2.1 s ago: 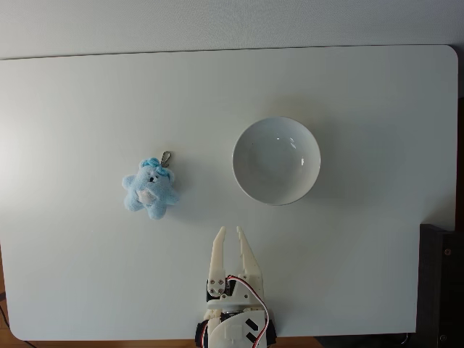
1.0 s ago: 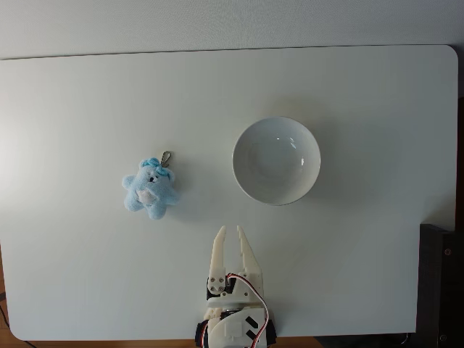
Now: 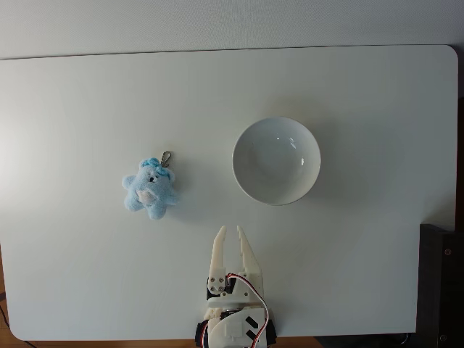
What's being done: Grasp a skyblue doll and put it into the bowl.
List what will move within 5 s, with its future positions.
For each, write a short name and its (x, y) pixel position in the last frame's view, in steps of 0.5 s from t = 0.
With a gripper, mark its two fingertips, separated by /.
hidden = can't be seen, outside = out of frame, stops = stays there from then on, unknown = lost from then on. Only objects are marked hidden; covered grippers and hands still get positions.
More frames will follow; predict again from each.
white robot gripper: (224, 226)/(238, 226) (224, 226)/(238, 226) (224, 228)/(238, 228) (224, 232)/(239, 232) (223, 236)/(239, 236) (223, 210)/(240, 209) (214, 184)/(233, 183) (174, 179)/(190, 178) (135, 195)/(149, 190) (132, 198)/(149, 192) (129, 201)/(149, 194)

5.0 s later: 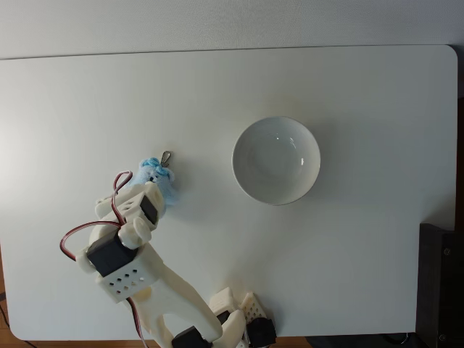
white robot gripper: (129, 201)/(149, 194) (127, 206)/(154, 195) (136, 208)/(173, 196) (140, 210)/(180, 196) (137, 207)/(177, 193) (134, 204)/(171, 192) (133, 205)/(169, 194) (134, 205)/(168, 194) (141, 198)/(166, 191) (145, 191)/(164, 187) (146, 186)/(162, 183)

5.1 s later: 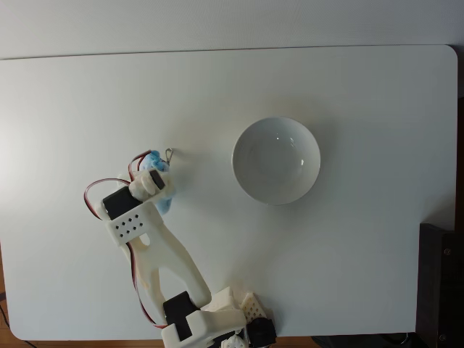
sky-blue plush doll: (148, 183) (137, 165) (192, 164) (248, 163) (292, 154) (303, 143) (294, 136) (283, 132) (280, 165) stops
white robot gripper: (146, 185)/(162, 182) (131, 167)/(147, 168) (182, 163)/(199, 168) (233, 159)/(252, 168) (278, 147)/(293, 160) (290, 133)/(304, 148) (278, 124)/(297, 142) (262, 115)/(289, 141) (251, 109)/(290, 141) (243, 129)/(292, 157) (234, 148)/(294, 173)

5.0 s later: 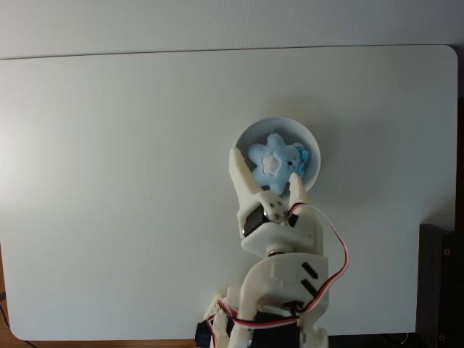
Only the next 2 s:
white robot gripper: (234, 148)/(294, 173) (215, 219)/(252, 226) (214, 289)/(233, 286) (222, 274)/(234, 271) (227, 265)/(234, 262)

